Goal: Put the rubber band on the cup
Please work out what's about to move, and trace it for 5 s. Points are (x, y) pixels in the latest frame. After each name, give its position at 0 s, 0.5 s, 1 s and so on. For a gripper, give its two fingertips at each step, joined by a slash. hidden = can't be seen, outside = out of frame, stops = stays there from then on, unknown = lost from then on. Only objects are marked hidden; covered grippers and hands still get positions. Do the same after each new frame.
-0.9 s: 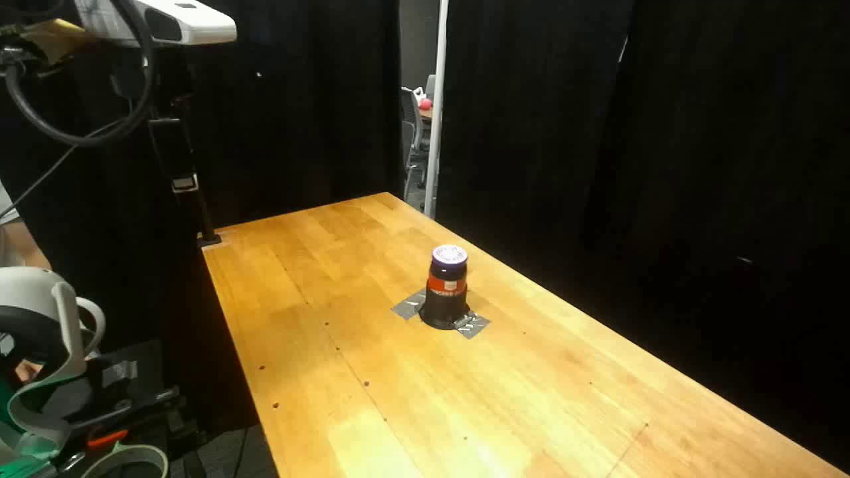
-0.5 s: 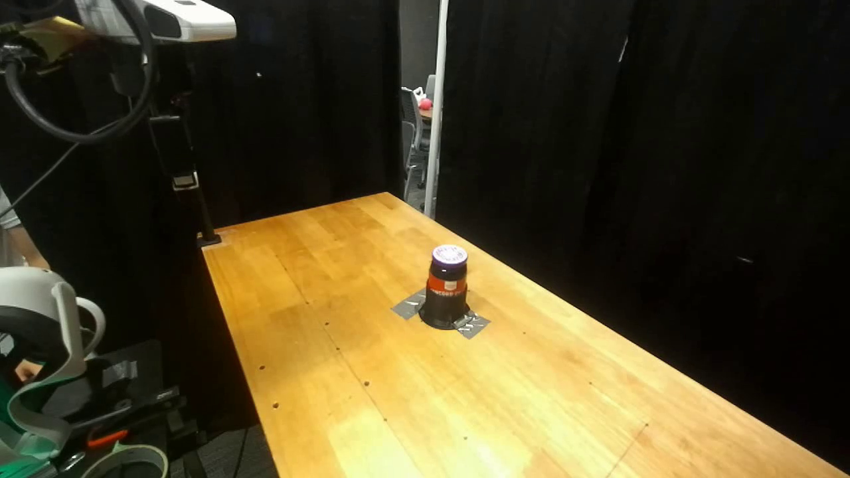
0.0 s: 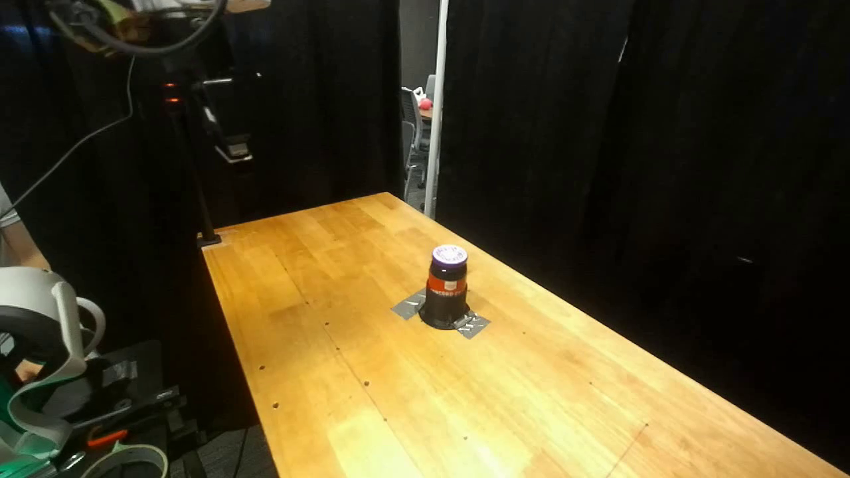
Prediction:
thin rubber band: (235, 155) (358, 159) (436, 203) (458, 230) (462, 250) (460, 260) (462, 265) (459, 268) (451, 269) (445, 271) (443, 272)
gripper: (246, 174)/(233, 163) (379, 168)/(351, 168) (450, 216)/(421, 202) (475, 242)/(448, 224) (477, 262)/(450, 243) (471, 275)/(446, 254) (475, 279)/(450, 258) (468, 286)/(444, 263) (459, 284)/(436, 260) (443, 292)/(421, 265) (426, 294)/(412, 277)

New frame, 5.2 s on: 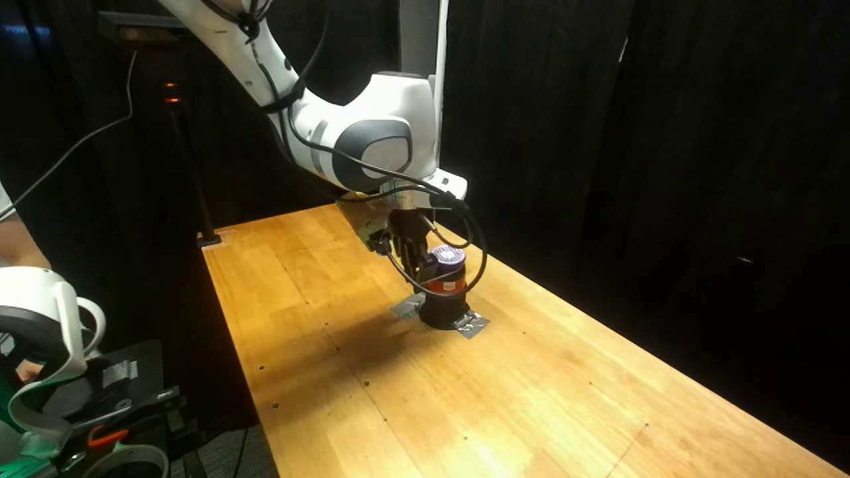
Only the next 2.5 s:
gripper: (419, 290)/(410, 279) (420, 278)/(419, 277) (443, 264)/(443, 264) (425, 260)/(425, 260) (427, 254)/(427, 253) (417, 267)/(416, 265)

